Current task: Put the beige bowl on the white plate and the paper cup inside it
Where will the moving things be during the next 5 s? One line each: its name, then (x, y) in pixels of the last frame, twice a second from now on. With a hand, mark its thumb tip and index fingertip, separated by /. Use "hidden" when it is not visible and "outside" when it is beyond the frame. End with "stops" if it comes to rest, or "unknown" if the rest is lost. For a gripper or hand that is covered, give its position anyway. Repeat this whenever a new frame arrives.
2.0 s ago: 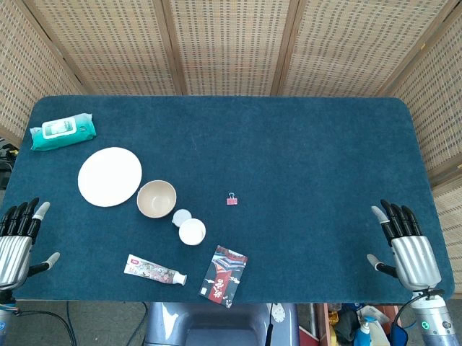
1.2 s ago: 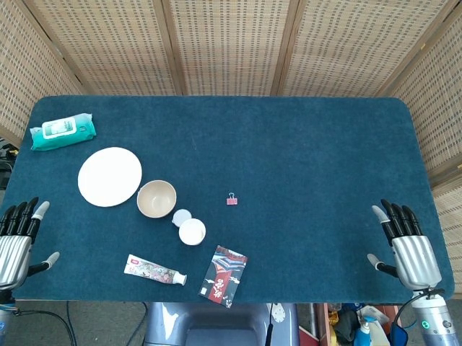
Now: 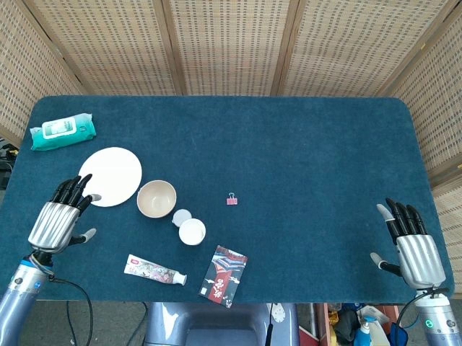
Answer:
beige bowl: (157, 199) (157, 199) (157, 199) (157, 199) (155, 194) (140, 174) (102, 173) (96, 179) (102, 175) stops
left robot hand: (94, 231)/(100, 197) (114, 222)/(120, 199) (130, 220)/(137, 200) (145, 218)/(151, 204) (146, 211)/(149, 203) (131, 192)/(132, 187) (92, 193)/(95, 186) (88, 197)/(90, 190) (96, 193)/(98, 186) (98, 198)/(102, 174) (101, 197)/(107, 158)
right robot hand: (372, 254)/(378, 205) (372, 253)/(380, 204) (375, 252)/(385, 203) (379, 250)/(390, 201) stops

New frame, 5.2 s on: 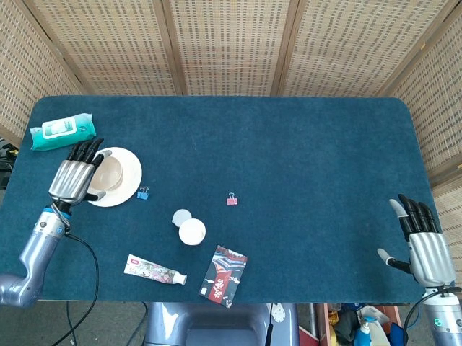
white paper cup: (192, 231) (192, 231) (192, 231) (192, 231) (191, 225) (175, 200) (127, 175) (90, 170) (87, 175) (94, 177) (97, 175)
left robot hand: (104, 193)/(110, 152) (147, 218)/(161, 188) (173, 241)/(185, 221) (177, 242)/(187, 227) (180, 235)/(186, 225) (162, 215)/(168, 205) (116, 192)/(120, 179) (82, 187)/(84, 170) (80, 191)/(83, 172) (87, 192)/(90, 174) (90, 193)/(92, 174)
right robot hand: (379, 250)/(391, 200) (382, 249)/(395, 200) (386, 247)/(403, 197) (389, 246)/(407, 197) (392, 246)/(411, 196) (392, 246)/(411, 196) (390, 247)/(408, 197) stops

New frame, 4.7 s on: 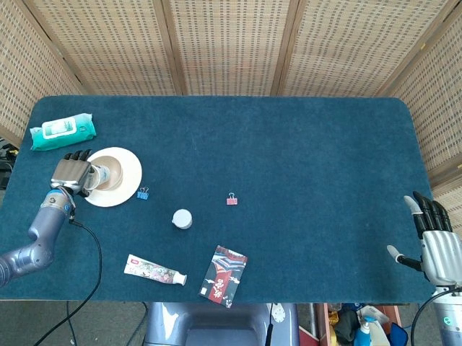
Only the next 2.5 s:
left robot hand: (89, 192)/(92, 174) (91, 193)/(92, 173) (92, 192)/(94, 169) (90, 188)/(93, 154) (81, 200)/(78, 146) (68, 242)/(58, 192)
right robot hand: (388, 247)/(405, 197) (388, 247)/(404, 197) (388, 247)/(405, 197) (388, 247)/(406, 197) (384, 246)/(400, 197) (379, 246)/(394, 197)

